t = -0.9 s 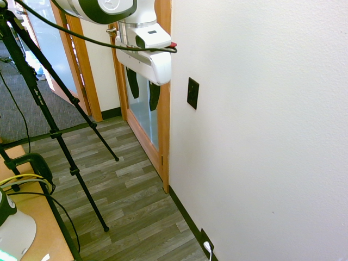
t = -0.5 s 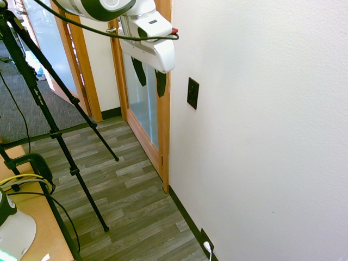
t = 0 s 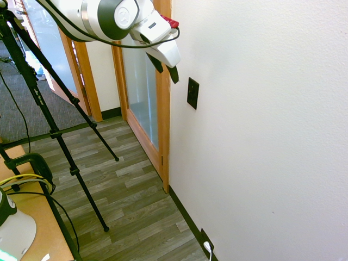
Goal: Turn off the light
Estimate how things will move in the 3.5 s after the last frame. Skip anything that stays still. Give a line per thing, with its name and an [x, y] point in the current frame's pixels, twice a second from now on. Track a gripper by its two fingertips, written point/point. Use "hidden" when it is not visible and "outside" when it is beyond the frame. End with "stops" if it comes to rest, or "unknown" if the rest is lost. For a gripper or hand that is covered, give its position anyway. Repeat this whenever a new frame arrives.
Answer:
gripper: [176, 81]/[162, 72] [175, 80]/[164, 71] [191, 83]/[179, 75] [195, 85]/[184, 77] [197, 86]/[186, 77] [195, 84]/[188, 79] [190, 83]/[188, 82] [190, 90]/[190, 90]

